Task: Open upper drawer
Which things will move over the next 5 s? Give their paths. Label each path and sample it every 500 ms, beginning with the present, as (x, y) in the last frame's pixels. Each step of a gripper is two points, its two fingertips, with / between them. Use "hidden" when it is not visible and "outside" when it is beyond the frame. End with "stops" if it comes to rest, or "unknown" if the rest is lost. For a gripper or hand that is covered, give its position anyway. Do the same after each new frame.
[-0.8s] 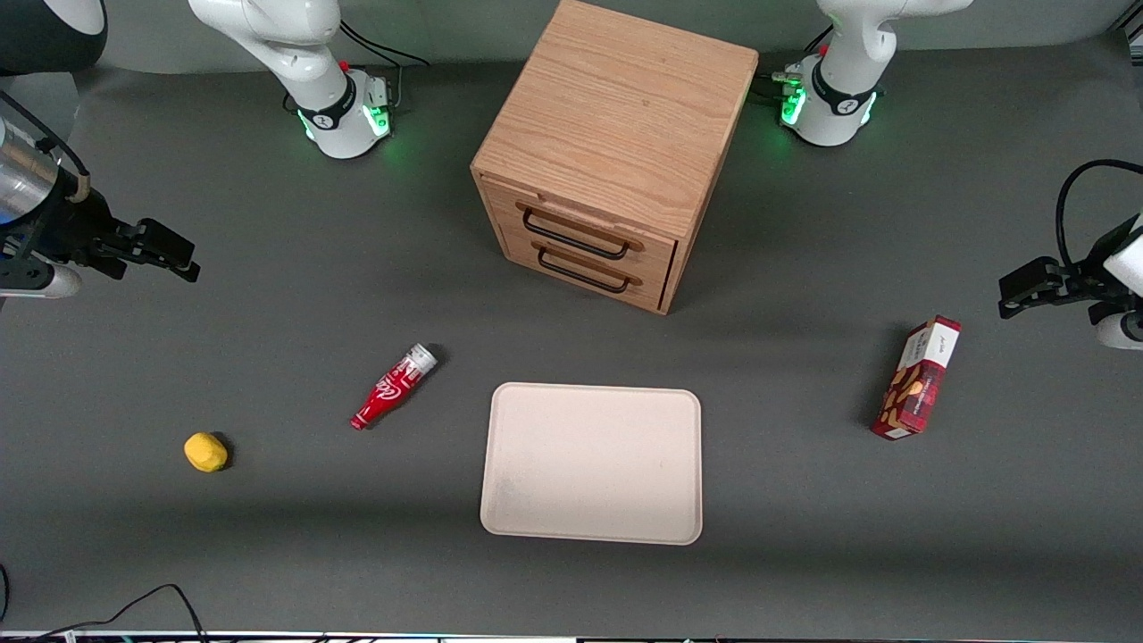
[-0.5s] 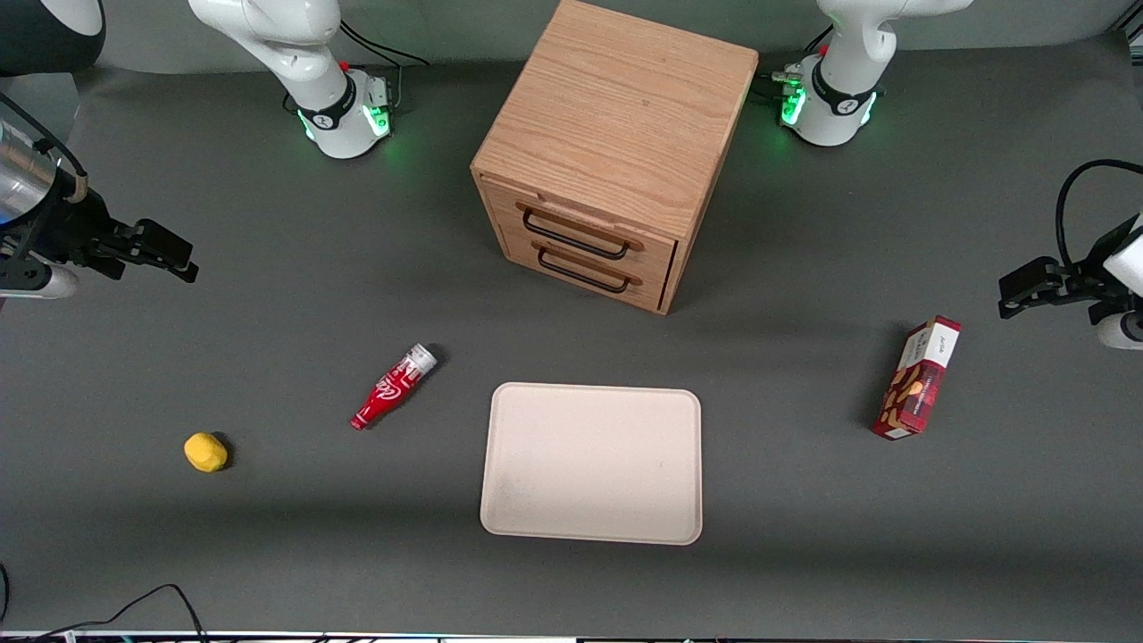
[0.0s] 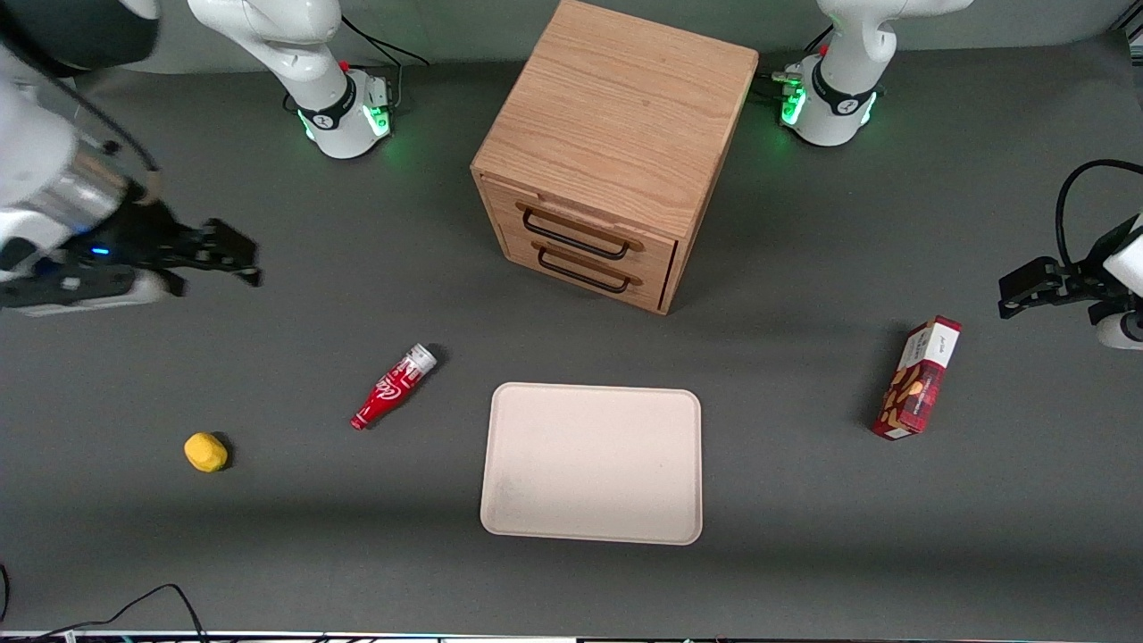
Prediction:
wooden upper drawer with black handle: (605, 157) (605, 157) (605, 158) (602, 166) (598, 175) (585, 206) (569, 244) (553, 281) (545, 298) stops
gripper: (192, 291)/(261, 281) (417, 280)/(474, 240) (524, 290)/(552, 238) (544, 285)/(567, 232) (553, 299)/(574, 247) (525, 358)/(549, 305) (494, 415)/(520, 360) (476, 440)/(504, 385) (462, 454)/(490, 398) (462, 455)/(496, 396) (293, 405)/(354, 354)

